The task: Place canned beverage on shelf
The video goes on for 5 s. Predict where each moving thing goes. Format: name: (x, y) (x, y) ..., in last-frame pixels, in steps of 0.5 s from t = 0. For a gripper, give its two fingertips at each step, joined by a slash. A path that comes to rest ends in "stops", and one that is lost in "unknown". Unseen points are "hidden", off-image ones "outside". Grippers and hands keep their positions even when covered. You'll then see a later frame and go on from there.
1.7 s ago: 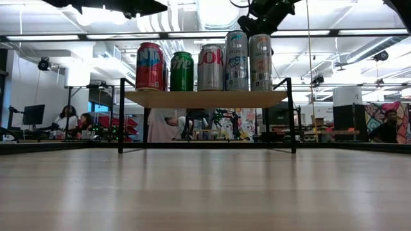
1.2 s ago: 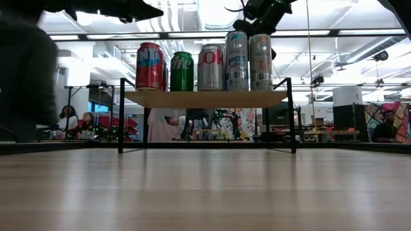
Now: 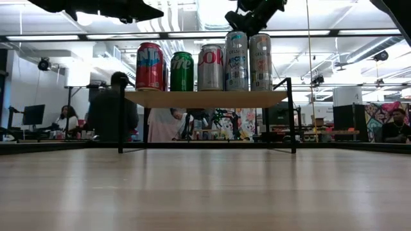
robot's right gripper: (229, 55)/(229, 55) (225, 60)/(225, 60) (226, 62)/(226, 62) (225, 61)/(225, 61) (223, 63)/(223, 63) (219, 62)/(219, 62) (222, 57)/(222, 57) (231, 63)/(231, 64) (229, 63)/(229, 63) (228, 60)/(228, 60) (235, 65)/(235, 65)

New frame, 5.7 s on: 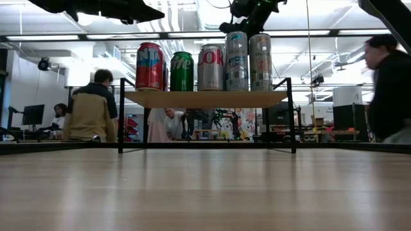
robot's left gripper: (163, 15)/(163, 15) (163, 15)/(163, 15) (163, 15)/(163, 15) (163, 15)/(163, 15) (164, 16)/(164, 16) (186, 16)/(186, 16) (210, 29)/(210, 29) (217, 48)/(217, 48) (218, 52)/(218, 52) stops
robot's right gripper: (230, 64)/(230, 64) (226, 57)/(226, 57) (219, 57)/(219, 57) (218, 59)/(218, 59) (217, 54)/(217, 54) (227, 43)/(227, 43) (239, 31)/(239, 31) (243, 34)/(243, 34) stops

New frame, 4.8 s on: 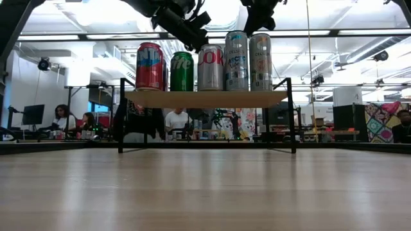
robot's left gripper: (218, 55)/(218, 55) (217, 54)/(217, 54) (213, 49)/(213, 49) (209, 36)/(209, 36) (184, 18)/(184, 18) (173, 23)/(173, 23) (173, 26)/(173, 26) (173, 28)/(173, 28) stops
robot's right gripper: (243, 36)/(243, 36) (242, 42)/(242, 42) (241, 65)/(241, 65) (240, 68)/(240, 68) (236, 66)/(236, 66) (237, 66)/(237, 66) (231, 63)/(231, 63) (218, 52)/(218, 53) (225, 61)/(225, 61) (226, 61)/(226, 61) (237, 69)/(237, 69)

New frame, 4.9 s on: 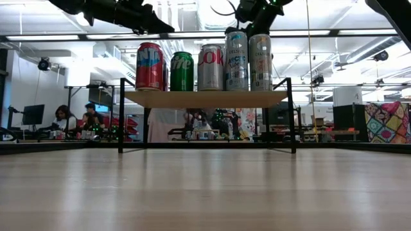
robot's left gripper: (173, 29)/(173, 29) (173, 29)/(173, 29) (173, 29)/(173, 29) (173, 29)/(173, 29) (183, 28)/(183, 28) (203, 34)/(203, 34) (216, 46)/(216, 46) (216, 53)/(216, 53) (217, 61)/(217, 61) (213, 64)/(213, 64) (208, 64)/(208, 64)
robot's right gripper: (237, 69)/(237, 69) (232, 67)/(232, 67) (226, 71)/(226, 71) (221, 58)/(221, 58) (221, 31)/(221, 31) (235, 26)/(235, 26) (242, 23)/(242, 23) stops

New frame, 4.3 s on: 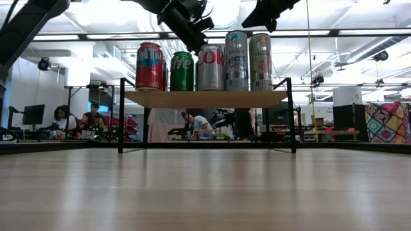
robot's left gripper: (215, 61)/(215, 61) (211, 64)/(211, 64) (206, 60)/(206, 60) (208, 62)/(208, 62) (208, 62)/(208, 62) (207, 63)/(207, 63) (204, 62)/(204, 62) (208, 62)/(208, 62) (202, 64)/(202, 64) (200, 61)/(200, 61) (209, 54)/(209, 54)

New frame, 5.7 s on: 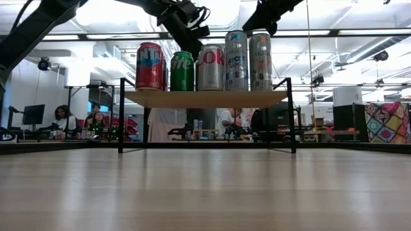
robot's left gripper: (206, 67)/(206, 67) (205, 69)/(205, 69) (205, 50)/(205, 50) (213, 23)/(213, 23) (204, 24)/(204, 24) (206, 30)/(206, 30) (209, 41)/(209, 41) (207, 43)/(207, 43) (207, 36)/(207, 36) (214, 29)/(214, 29) (219, 35)/(219, 35)
robot's right gripper: (242, 28)/(242, 28) (242, 28)/(242, 28) (243, 27)/(243, 27) (246, 13)/(246, 13) (257, 2)/(257, 2) (251, 20)/(251, 20) stops

